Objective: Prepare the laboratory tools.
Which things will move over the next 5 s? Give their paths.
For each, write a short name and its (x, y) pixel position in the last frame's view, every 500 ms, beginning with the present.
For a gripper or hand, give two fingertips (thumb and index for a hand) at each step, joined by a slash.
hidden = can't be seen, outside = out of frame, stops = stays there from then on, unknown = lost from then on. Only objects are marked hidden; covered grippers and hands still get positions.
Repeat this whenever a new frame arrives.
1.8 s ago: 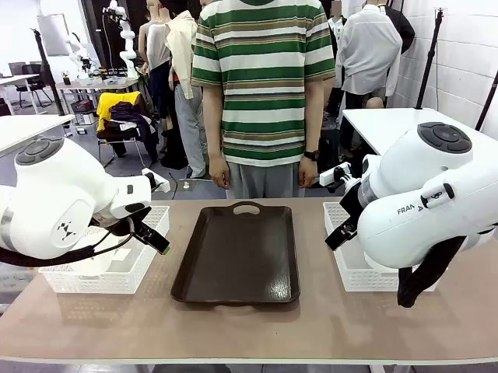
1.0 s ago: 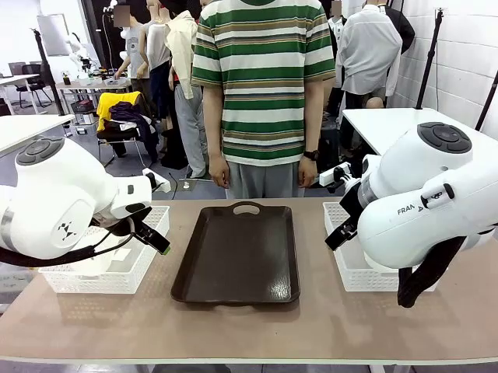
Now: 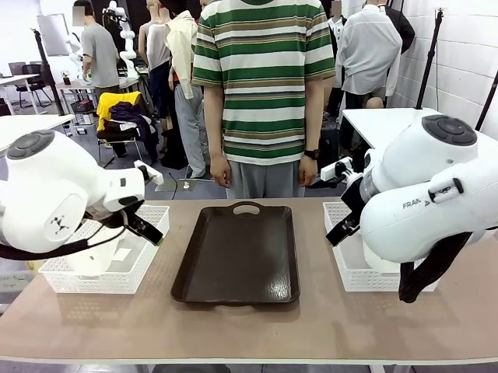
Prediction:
hand on the left: (230, 183)/(228, 188) (230, 183)/(228, 188) (230, 182)/(228, 188) (230, 182)/(228, 187) (230, 182)/(228, 187) (229, 182)/(228, 188) (229, 183)/(227, 188) (229, 183)/(227, 188) (229, 183)/(227, 188) (226, 183)/(225, 188) (210, 184)/(209, 189)
hand on the right: (300, 182)/(304, 186) (300, 182)/(304, 186) (300, 181)/(304, 186) (300, 181)/(303, 186) (300, 181)/(303, 186) (300, 180)/(303, 186) (300, 180)/(303, 186) (300, 180)/(303, 186) (309, 156)/(312, 162) (329, 154)/(342, 162) (331, 165)/(352, 175)
robot's left gripper: (161, 243)/(136, 228) (152, 207)/(124, 198) (126, 186)/(104, 183) (105, 195)/(85, 192) (101, 197)/(83, 193) (95, 194)/(77, 194) (82, 203)/(64, 210) stops
robot's right gripper: (357, 226)/(331, 244) (374, 194)/(344, 207) (432, 190)/(406, 193) (459, 185)/(434, 183) (457, 192)/(433, 189) (469, 196)/(444, 192) (491, 220)/(469, 209) (483, 229)/(462, 217) (488, 230)/(466, 217) stops

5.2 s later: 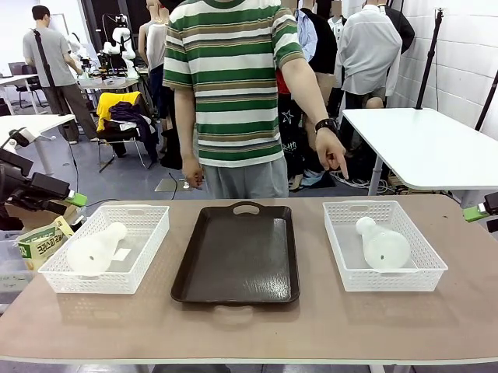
hand on the left: (201, 184)/(199, 190) (186, 189)/(187, 194) (207, 184)/(207, 190) (221, 182)/(221, 187) (223, 181)/(222, 186) (224, 181)/(223, 187) (225, 181)/(224, 187) stops
hand on the right: (326, 169)/(347, 179) (324, 170)/(345, 180) (325, 167)/(345, 178) (327, 165)/(347, 177) (329, 164)/(348, 175) (328, 164)/(346, 176) (316, 170)/(327, 179) (304, 176)/(309, 182) (303, 178)/(305, 183) stops
robot's right gripper: (488, 230)/(466, 218) (488, 231)/(466, 218) (488, 231)/(466, 218) (491, 225)/(467, 214) (474, 171)/(443, 172) (401, 186)/(372, 194) (389, 214)/(359, 221) (384, 221)/(355, 226) (384, 220)/(355, 226) (384, 229)/(354, 234) (378, 230)/(350, 234)

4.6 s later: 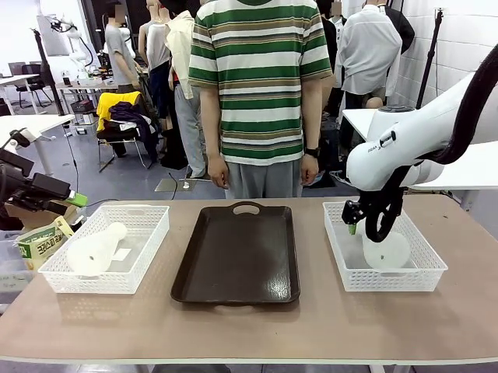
translucent white conical flask: (384, 244) (386, 244) (387, 245) (387, 245) (387, 245) (387, 245) (388, 245) (389, 244) (390, 243) (393, 232) (379, 184)
hand on the left: (228, 184)/(226, 190) (227, 184)/(226, 190) (228, 184)/(226, 189) (229, 178)/(228, 184) (230, 160)/(228, 168) (223, 166)/(217, 175) (215, 181)/(209, 194) (217, 180)/(211, 194) (220, 180)/(214, 194) (222, 179)/(216, 193) (224, 174)/(218, 185)
hand on the right: (303, 181)/(305, 186) (301, 181)/(304, 186) (300, 181)/(303, 185) (300, 180)/(303, 185) (299, 179)/(302, 183) (295, 175)/(298, 180) (287, 174)/(290, 180) (291, 177)/(294, 182) (295, 179)/(299, 184) (301, 180)/(304, 185) (306, 180)/(308, 185)
robot's right gripper: (383, 230)/(352, 234) (377, 231)/(352, 234) (377, 233)/(360, 236) (377, 233)/(360, 235) (377, 233)/(360, 235) (377, 233)/(360, 235) (377, 233)/(360, 235) (377, 233)/(360, 235) (377, 233)/(360, 235) (382, 226)/(365, 229) (380, 168)/(361, 171)

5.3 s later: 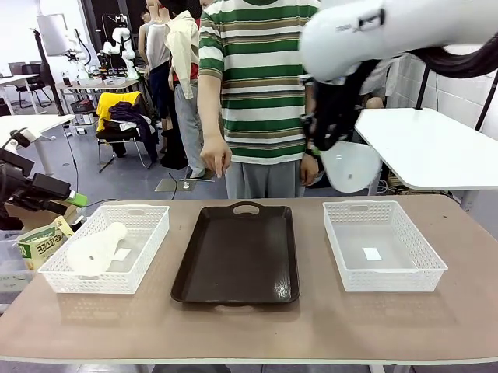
translucent white conical flask: (347, 162) (278, 186) (260, 208) (256, 212) stops
hand on the left: (225, 170)/(219, 178) (229, 107)/(219, 115) (221, 110)/(217, 120) (219, 111)/(218, 121) (219, 112)/(218, 122) (219, 114)/(217, 124) (218, 115)/(217, 126) (218, 121)/(215, 132) (217, 130)/(214, 140) (217, 138)/(212, 149) (220, 137)/(216, 148)
hand on the right: (302, 181)/(305, 186) (303, 177)/(306, 183) (298, 178)/(301, 183) (291, 176)/(293, 182) (289, 176)/(292, 181) (292, 177)/(295, 182) (295, 177)/(298, 183) (300, 178)/(303, 183) (303, 179)/(305, 184) (305, 181)/(308, 185) (300, 179)/(303, 184)
robot's right gripper: (337, 150)/(319, 154) (267, 177)/(250, 181) (248, 201)/(232, 206) stops

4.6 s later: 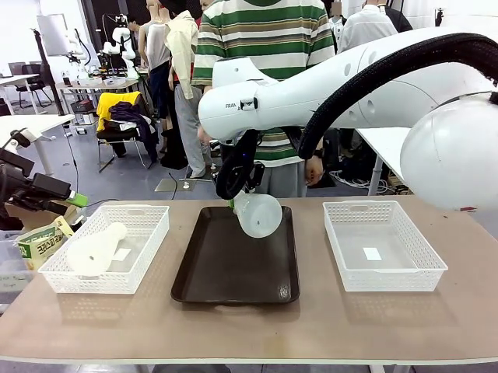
translucent white conical flask: (256, 212) (256, 212) (256, 212) (256, 212) (246, 199) (234, 182) (225, 170) (227, 178) (227, 179) (216, 197) (223, 203)
hand on the left: (217, 140)/(212, 151) (220, 137)/(217, 147) (224, 133)/(223, 144) (226, 132)/(228, 142) (229, 147)/(229, 156) (231, 164)/(230, 172) (233, 178)/(231, 185) stops
hand on the right: (306, 181)/(308, 186) (299, 179)/(301, 184) (291, 177)/(295, 182) (286, 176)/(289, 181) (292, 177)/(295, 182) (299, 179)/(302, 184) stops
robot's right gripper: (247, 202)/(231, 206) (247, 202)/(231, 206) (247, 202)/(231, 206) (247, 202)/(231, 206) (245, 197)/(229, 201) (233, 153)/(220, 155) (211, 144)/(201, 145) (216, 159)/(210, 166) (214, 155)/(208, 161) (206, 171)/(201, 177) (214, 177)/(209, 184)

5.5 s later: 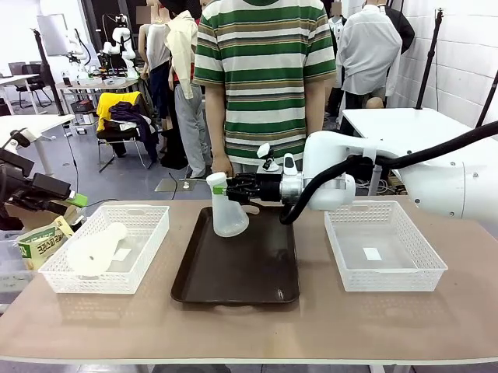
hand on the left: (231, 178)/(229, 184) (231, 178)/(229, 184) (232, 178)/(229, 184) (231, 178)/(228, 184) (231, 178)/(228, 184) (231, 178)/(228, 184) (231, 178)/(229, 184) (231, 178)/(228, 184) (229, 176)/(225, 183) (220, 172)/(217, 177) (150, 155)/(132, 160)
robot's right gripper: (219, 181)/(214, 188) (222, 185)/(215, 195) (230, 186)/(221, 198) (235, 185)/(226, 197) (233, 186)/(224, 198) (233, 186)/(224, 198) (268, 168)/(258, 182) (344, 145)/(331, 156) (392, 158)/(378, 166) (395, 167)/(382, 175) (395, 167)/(383, 175)

